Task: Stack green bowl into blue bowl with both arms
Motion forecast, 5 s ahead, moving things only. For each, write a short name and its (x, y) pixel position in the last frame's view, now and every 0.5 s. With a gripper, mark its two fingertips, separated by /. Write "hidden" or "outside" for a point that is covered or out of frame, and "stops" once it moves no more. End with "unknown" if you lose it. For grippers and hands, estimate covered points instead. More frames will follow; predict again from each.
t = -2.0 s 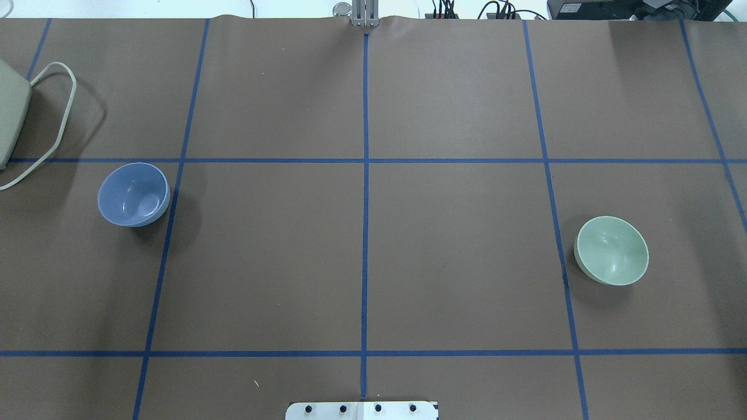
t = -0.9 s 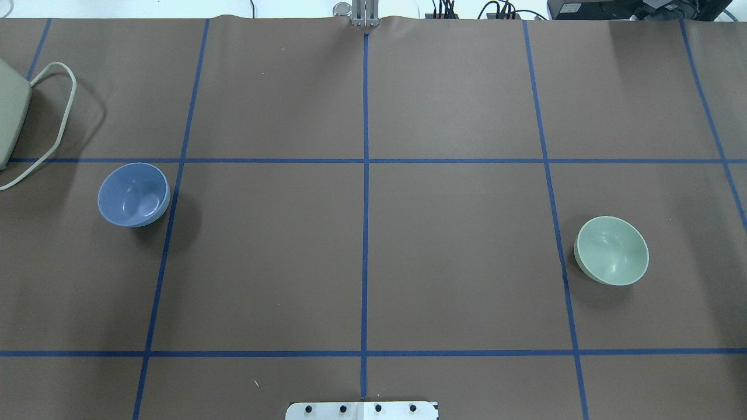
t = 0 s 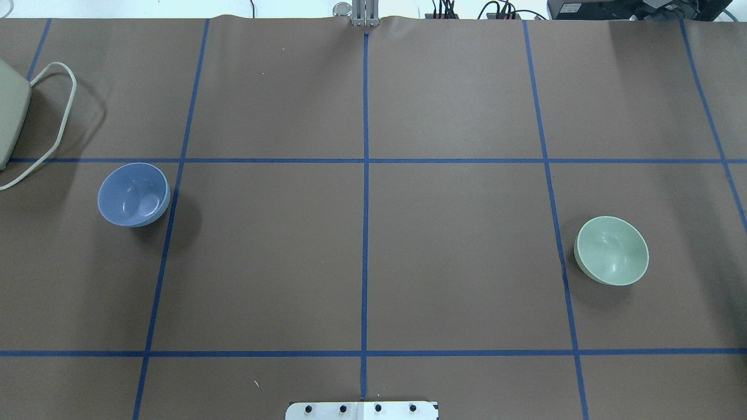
blue bowl: (134, 195) (134, 195) (134, 195) (134, 195) (151, 185) (183, 164) (306, 184) (351, 206) (363, 219) (367, 221) (371, 223)
robot's left gripper: outside outside (28, 150)/(65, 161) (76, 177)/(113, 190) (107, 185)/(113, 187) (147, 159)/(148, 159) (279, 173)/(281, 174) (325, 198)/(327, 198) (334, 210)/(335, 211) (339, 214)/(341, 214) (334, 203)/(358, 211)
robot's right gripper: outside outside (695, 131)/(740, 123) (691, 134)/(736, 125) stops

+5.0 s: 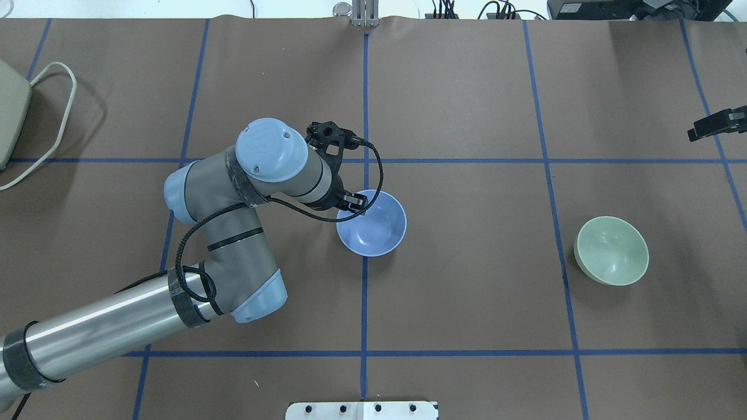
green bowl: (612, 251) (612, 251) (612, 251) (612, 251) (612, 251) (612, 251) (612, 251) (613, 253) (614, 239) (580, 194) (501, 179)
robot's left gripper: (335, 205)/(357, 211) (304, 176)/(345, 187) (188, 119)/(225, 135) outside/(18, 98) outside outside outside outside outside outside outside
robot's right gripper: (691, 136)/(736, 128) (687, 135)/(731, 127) (638, 149)/(682, 146) (622, 203)/(667, 201) (614, 235)/(659, 232) (618, 247)/(661, 241) (621, 250)/(657, 243) (637, 247)/(644, 246) (642, 241)/(644, 240) (618, 192)/(619, 192) (514, 162)/(517, 162)

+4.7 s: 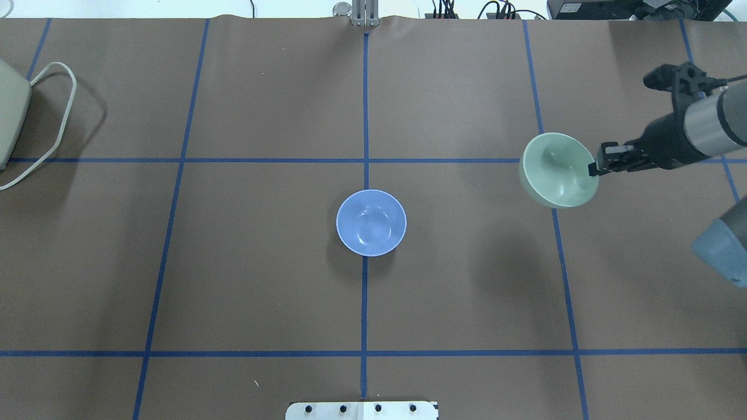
green bowl: (559, 170) (462, 185) (375, 201) (370, 218) stops
robot's right gripper: (584, 170)/(586, 170) (470, 173)/(472, 174) (407, 210)/(409, 211) (404, 223)/(406, 223) (406, 226)/(408, 226) (401, 223)/(407, 224) (418, 163)/(455, 170) (557, 101)/(604, 98) (717, 138)/outside outside outside

